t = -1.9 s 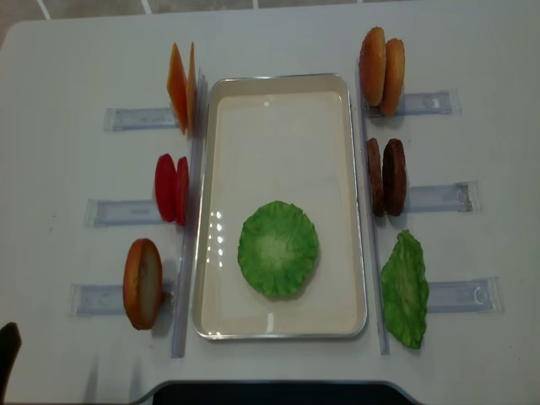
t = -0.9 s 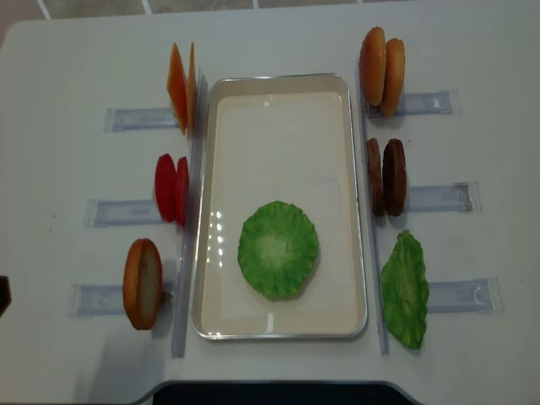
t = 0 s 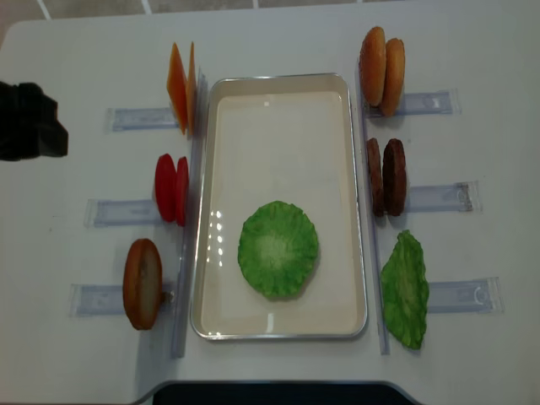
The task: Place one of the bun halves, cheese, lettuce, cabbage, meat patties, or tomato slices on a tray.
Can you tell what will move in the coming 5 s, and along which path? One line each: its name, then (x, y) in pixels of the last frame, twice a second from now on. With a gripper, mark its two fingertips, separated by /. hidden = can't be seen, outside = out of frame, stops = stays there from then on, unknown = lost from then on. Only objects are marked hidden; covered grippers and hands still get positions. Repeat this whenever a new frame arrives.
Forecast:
black robot gripper: (25, 159)/(66, 154) (39, 129)/(83, 126) (59, 143)/(99, 142) (78, 147)/(117, 146) (121, 153)/(159, 152) (152, 157)/(190, 158) (170, 165)/(206, 167) (170, 176)/(207, 179) (170, 191)/(205, 195) (163, 194)/(189, 198) (175, 193)/(181, 195)

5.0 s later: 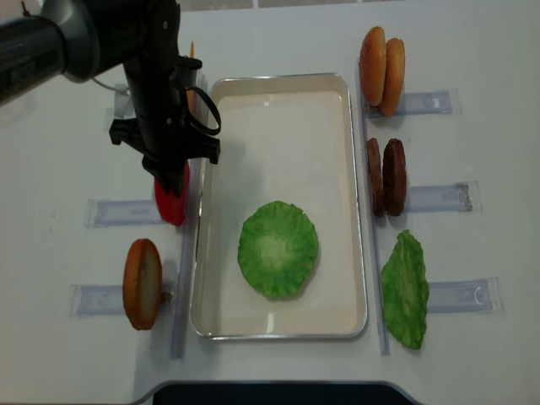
red tomato slice: (180, 192) (182, 178) (189, 161) (205, 155) (245, 173) (272, 208) (282, 220) (288, 225) (292, 230) (291, 233) (287, 236)
black robot gripper: (175, 194)/(181, 196) (177, 180)/(183, 181) (184, 167)/(189, 166) (199, 163)/(205, 161) (238, 183)/(244, 180) (264, 218)/(270, 214) (273, 229)/(279, 226) (278, 235)/(285, 231) (282, 240)/(289, 236) (284, 242)/(291, 238) (270, 249)/(292, 244)

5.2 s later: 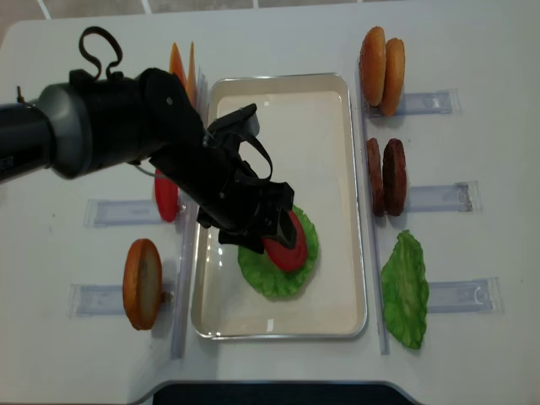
red tomato slice: (284, 238) (278, 247) stops
black robot gripper: (262, 253)/(293, 247) (243, 255)/(275, 252) (228, 245)/(262, 245) (205, 213)/(240, 217) (182, 181)/(219, 190) (144, 161)/(182, 163) (94, 147)/(132, 146) (53, 143)/(92, 143) (36, 136)/(77, 137) outside outside

